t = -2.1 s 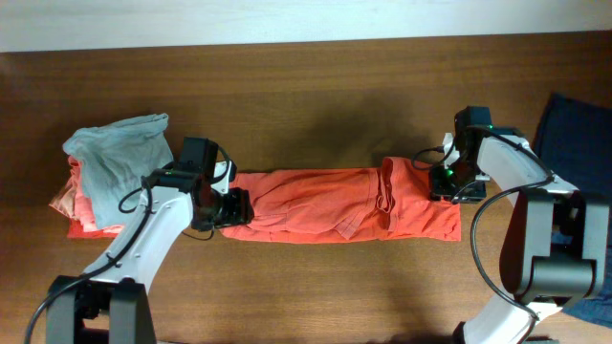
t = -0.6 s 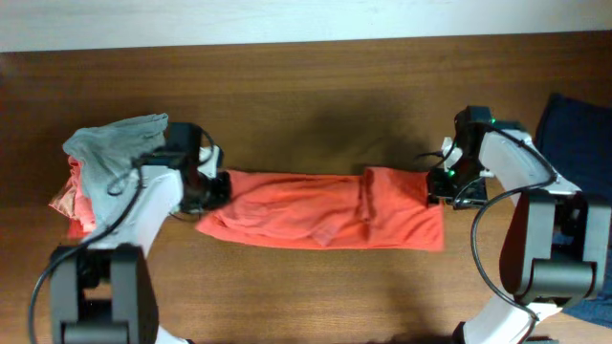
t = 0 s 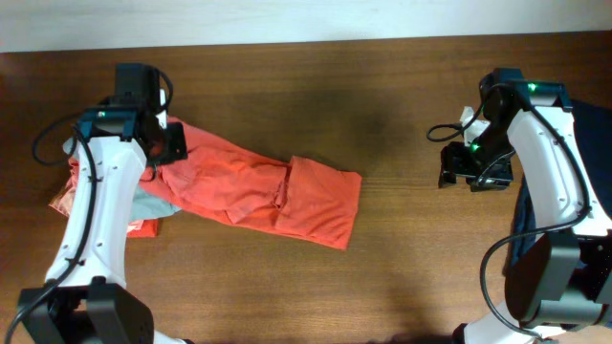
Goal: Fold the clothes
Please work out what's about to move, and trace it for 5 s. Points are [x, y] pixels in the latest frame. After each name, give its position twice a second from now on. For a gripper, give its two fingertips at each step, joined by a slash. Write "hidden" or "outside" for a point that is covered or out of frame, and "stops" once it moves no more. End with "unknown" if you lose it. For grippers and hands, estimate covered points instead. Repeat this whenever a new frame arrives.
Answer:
red-orange t-shirt: [256, 189] [272, 193] [288, 198] [297, 198] [297, 200] [296, 198] [295, 197] [294, 198] [292, 203] [294, 206] [302, 204]
robot's left gripper: [163, 150]/[165, 150] [233, 147]/[235, 147] [287, 167]/[288, 167] [308, 173]/[309, 174] [320, 177]/[328, 179] [312, 175]/[328, 179] [244, 151]/[262, 151] [247, 175]/[259, 175] [248, 193]/[248, 193] [257, 216]/[258, 216] [260, 219]/[262, 219]
robot's right gripper: [439, 185]/[469, 189] [431, 186]/[461, 188] [431, 187]/[461, 189] [431, 187]/[461, 189] [430, 187]/[461, 188] [429, 186]/[461, 188] [382, 184]/[411, 180] [331, 219]/[347, 212] [341, 229]/[345, 228] [355, 196]/[368, 192] [387, 188]/[406, 183]

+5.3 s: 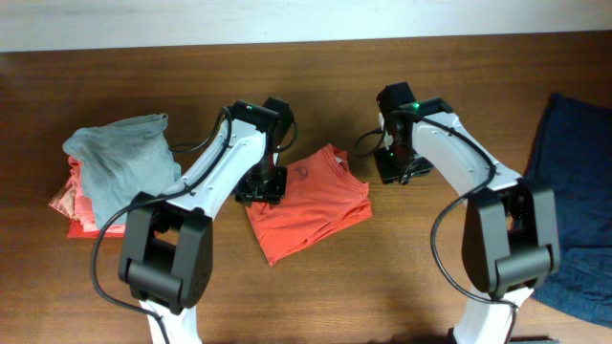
red-orange t-shirt: [306, 203] [306, 203] [306, 203] [297, 212] [300, 213] [300, 211] [300, 210] [299, 210] [298, 210] [301, 208] [314, 198]
robot's left gripper: [252, 205]/[269, 206] [263, 160]/[269, 161] [258, 179]/[263, 179] [251, 212]/[251, 212] [249, 227]/[249, 227] [250, 194]/[262, 194] [252, 180]/[266, 180] [252, 181]/[266, 181] [251, 183]/[265, 183] [252, 176]/[268, 176] [247, 171]/[273, 171]
robot's right gripper: [387, 178]/[407, 174] [351, 187]/[366, 185] [326, 216]/[339, 212] [343, 222]/[360, 217] [376, 193]/[395, 187] [342, 201]/[359, 198] [335, 202]/[351, 200] [329, 214]/[341, 211] [341, 217]/[341, 217] [338, 209]/[342, 208] [346, 188]/[361, 180]

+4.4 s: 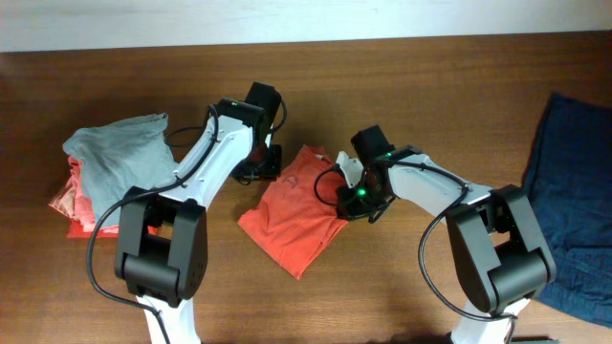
red-orange t-shirt: [298, 210] [312, 200] [319, 194] [321, 196] [324, 200] [294, 192] [203, 180] [143, 167] [121, 153] [119, 161] [120, 161]
robot's left gripper: [252, 177]/[268, 177] [249, 175]/[269, 176] [264, 142]/[292, 144] [283, 158]/[305, 160] [315, 171]/[319, 171] [301, 168]/[302, 168] [187, 144]/[190, 144] [128, 140]/[131, 139] [69, 132]/[73, 130] [61, 151]/[64, 149] [25, 172]/[66, 141]
robot's right gripper: [338, 214]/[342, 213] [343, 185]/[353, 180] [351, 176]/[373, 165] [353, 180]/[375, 169] [355, 183]/[376, 172] [377, 155]/[403, 145] [411, 150]/[439, 144] stops

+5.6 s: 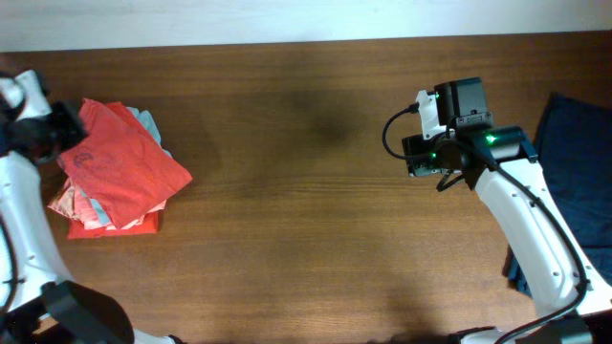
red-orange t-shirt: [121, 162] [122, 162] [121, 161] [119, 161] [116, 162] [113, 162] [109, 160] [105, 159] stops
robot's left gripper: [87, 121]/[87, 121] [114, 139]/[114, 139] [110, 144]/[110, 144] [97, 145]/[106, 136] [84, 108]/[122, 98] [181, 135]/[221, 135] [169, 161]/[210, 159] [150, 189]/[204, 185] stops
robot's right gripper: [407, 154]/[436, 147] [407, 154]/[436, 147] [408, 156]/[436, 149] [405, 158]/[438, 150] [431, 141]/[478, 144] [493, 158]/[537, 178] [452, 175]/[502, 182] [434, 212]/[485, 212] [429, 212]/[479, 213] [433, 196]/[484, 194] [429, 212]/[481, 204]

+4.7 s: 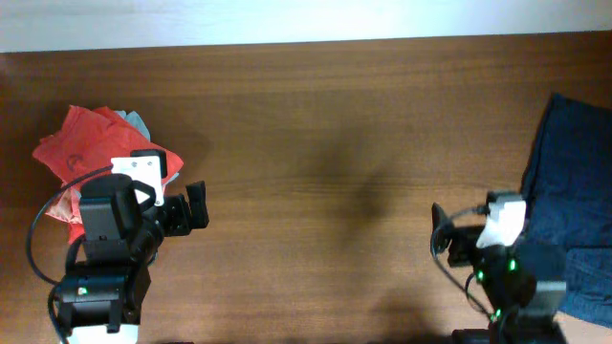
robot's left gripper: [148, 188]/[202, 185] [148, 189]/[202, 185] [148, 189]/[202, 185] [148, 189]/[202, 185] [148, 189]/[202, 185] [146, 234]/[202, 232] [153, 215]/[206, 215] [161, 219]/[213, 220] stops

